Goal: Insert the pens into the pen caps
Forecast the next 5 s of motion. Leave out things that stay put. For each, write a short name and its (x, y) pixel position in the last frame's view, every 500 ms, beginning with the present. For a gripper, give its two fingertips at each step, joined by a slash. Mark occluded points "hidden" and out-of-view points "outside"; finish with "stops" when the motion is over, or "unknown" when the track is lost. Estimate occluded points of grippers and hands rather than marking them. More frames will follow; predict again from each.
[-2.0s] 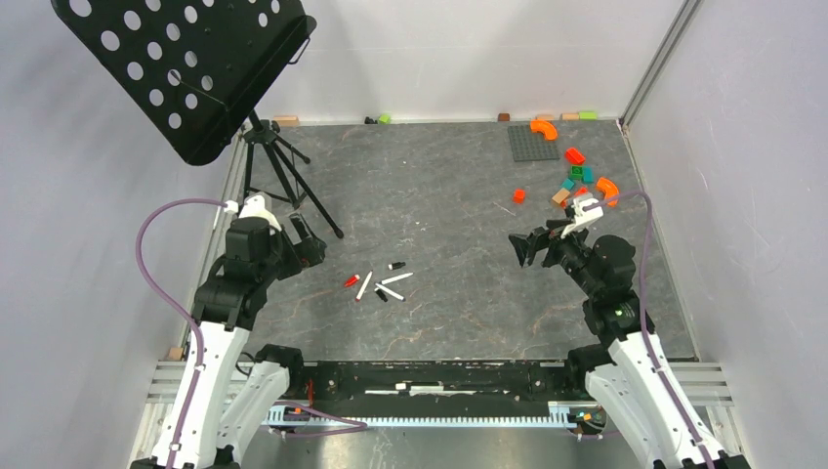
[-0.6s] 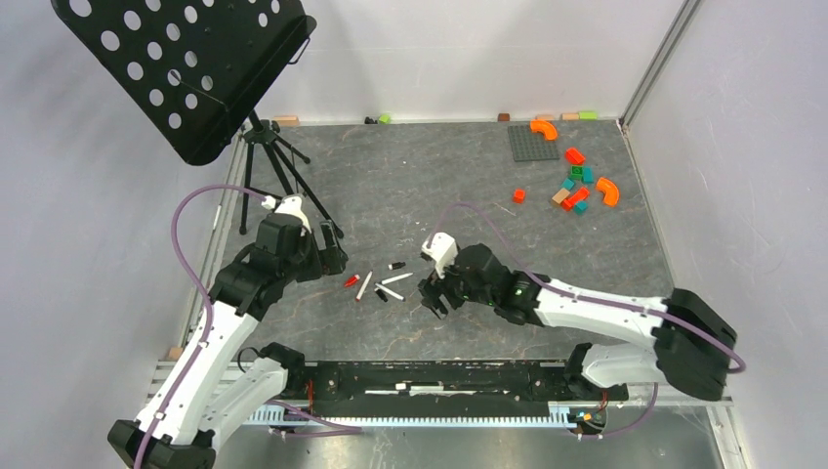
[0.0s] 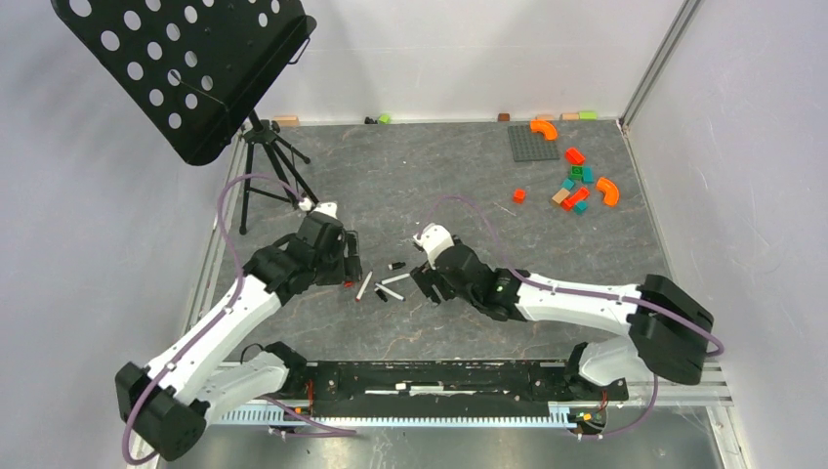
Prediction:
white pen with red end: (365, 286) (365, 286) (365, 286) (366, 285) (368, 285) (369, 285) (388, 267) (399, 263) (406, 266) (411, 270) (411, 276)
robot's left gripper: (328, 272)/(358, 270) (341, 283)/(366, 281) (351, 286)/(366, 284) (359, 289)/(367, 289) (362, 288)/(370, 288) (365, 285)/(365, 285) (387, 267)/(387, 267) (411, 269)/(411, 269) stops
robot's right gripper: (425, 284)/(449, 263) (451, 294)/(479, 275) (452, 298)/(480, 279) (452, 301)/(479, 281) (452, 301)/(478, 282) (452, 300)/(479, 281) (435, 312)/(455, 291) (418, 312)/(429, 290) (405, 302)/(410, 288) (400, 298)/(403, 289) (400, 289)/(400, 288)

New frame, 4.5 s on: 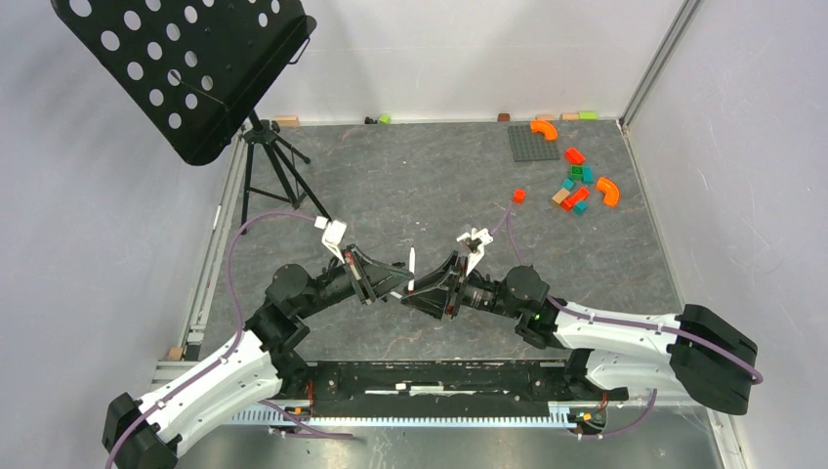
white pen with red end: (411, 269) (411, 276) (411, 282) (414, 286) (417, 289) (416, 286) (414, 284) (419, 283) (426, 281) (434, 279) (446, 281)
robot's left gripper: (412, 273)/(412, 273) (410, 275)/(410, 275) (401, 272)/(409, 280) (405, 266)/(413, 271) (418, 274)/(418, 274) (414, 271)/(414, 271) (414, 271)/(414, 271) (413, 271)/(413, 271) (413, 272)/(413, 272) (388, 268)/(405, 270) (336, 288)/(367, 282)
robot's right gripper: (401, 298)/(403, 289) (399, 291)/(400, 288) (400, 291)/(400, 291) (416, 305)/(416, 305) (418, 305)/(418, 305) (412, 307)/(421, 285) (407, 299)/(412, 287) (408, 296)/(411, 288) (410, 290)/(410, 290) (426, 283)/(426, 283) (447, 282)/(447, 282)

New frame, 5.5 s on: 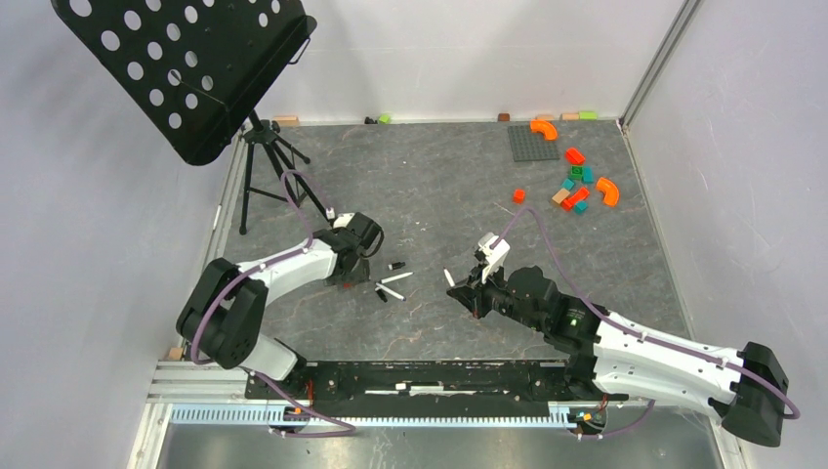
robot's left gripper: (336, 281)/(357, 278) (349, 275)/(362, 274) (345, 282)/(365, 279) (350, 287)/(367, 285) (352, 291)/(369, 289) (346, 282)/(363, 279) stops

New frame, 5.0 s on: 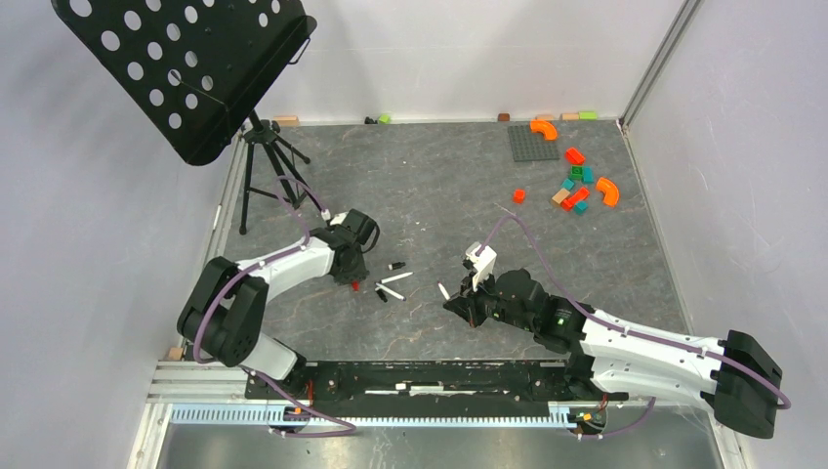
white pen with red end: (448, 298) (449, 296) (452, 284) (449, 279) (444, 278) (436, 288) (426, 299) stops
red pen cap: (354, 282) (354, 282) (353, 275) (356, 266) (364, 255) (381, 254) (393, 262) (401, 266) (409, 272) stops
robot's left gripper: (350, 280)/(356, 278) (353, 279)/(353, 279) (351, 268)/(351, 268) (355, 259)/(355, 259) (360, 246)/(360, 246) (385, 247)/(385, 247) (389, 255)/(389, 255) (403, 255)/(403, 255) (408, 265)/(408, 265) stops
robot's right gripper: (447, 301)/(447, 301) (448, 299)/(448, 299) (449, 287)/(449, 287) (445, 279)/(445, 279) (438, 278)/(438, 278) (428, 289)/(428, 289) (417, 304)/(417, 304) stops

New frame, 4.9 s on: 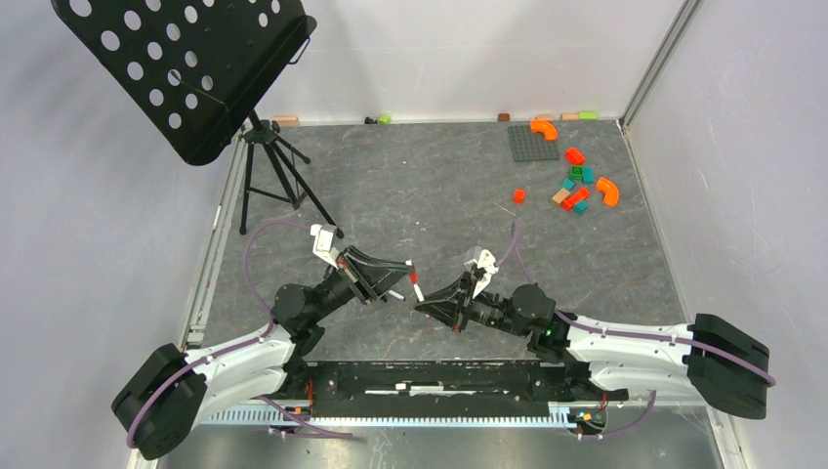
white pen with red end: (420, 297) (422, 295) (420, 294) (420, 293) (420, 292) (420, 290) (421, 281) (421, 269) (423, 262) (435, 268) (437, 281)
red pen cap: (413, 273) (413, 273) (414, 273) (414, 272) (414, 271) (414, 270) (414, 261) (415, 250) (418, 246) (429, 249) (437, 262)
robot's left gripper: (412, 266)/(412, 266) (412, 266)/(412, 266) (413, 266)/(413, 266) (414, 265)/(414, 265) (414, 265)/(414, 265) (414, 264)/(414, 264) (415, 255)/(415, 255) (415, 243)/(415, 243) (417, 243)/(417, 243) (432, 245)/(432, 245) (441, 259)/(441, 259)
robot's right gripper: (416, 301)/(416, 301) (417, 299)/(417, 299) (415, 298)/(415, 298) (415, 296)/(415, 296) (416, 294)/(416, 294) (416, 292)/(416, 292) (419, 282)/(419, 282) (422, 268)/(422, 268) (426, 266)/(426, 266) (432, 271)/(432, 271) (432, 284)/(432, 284)

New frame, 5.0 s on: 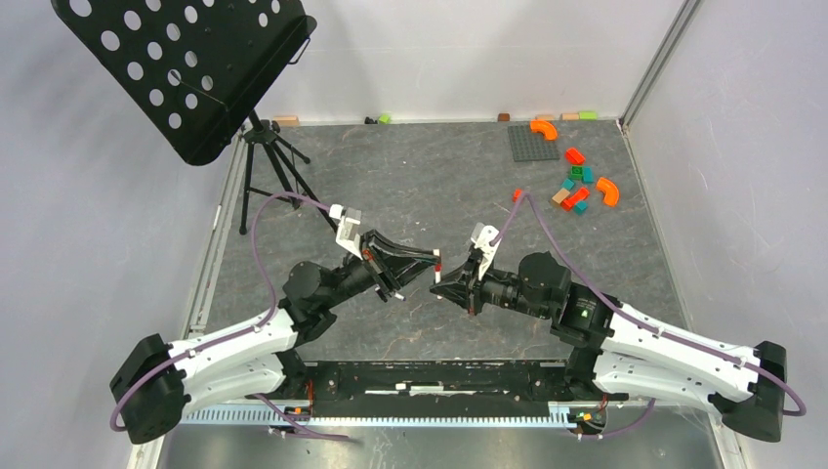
white pen with red end: (437, 281) (443, 267) (439, 270) (429, 287) (420, 305) (419, 311) (422, 300) (421, 276) (427, 268) (457, 259) hidden
red pen cap: (437, 262) (439, 250) (434, 255) (423, 272) (413, 290) (411, 295) (413, 283) (411, 263) (418, 251) (449, 244) hidden
robot's left gripper: (441, 259)/(441, 259) (442, 246)/(442, 246) (436, 242)/(436, 242) (412, 248)/(426, 252) (393, 268)/(402, 295) (414, 288)/(416, 300) (416, 279)/(417, 280) (413, 255)/(414, 255) (396, 260)/(412, 264) (345, 262)/(376, 262) (336, 275)/(372, 276)
robot's right gripper: (431, 284)/(431, 284) (441, 269)/(441, 269) (445, 264)/(445, 264) (429, 264)/(429, 264) (416, 309)/(416, 309) (414, 317)/(414, 317) (419, 299)/(419, 299) (422, 276)/(422, 276) (426, 269)/(426, 269) (474, 261)/(474, 261) (495, 271)/(495, 270)

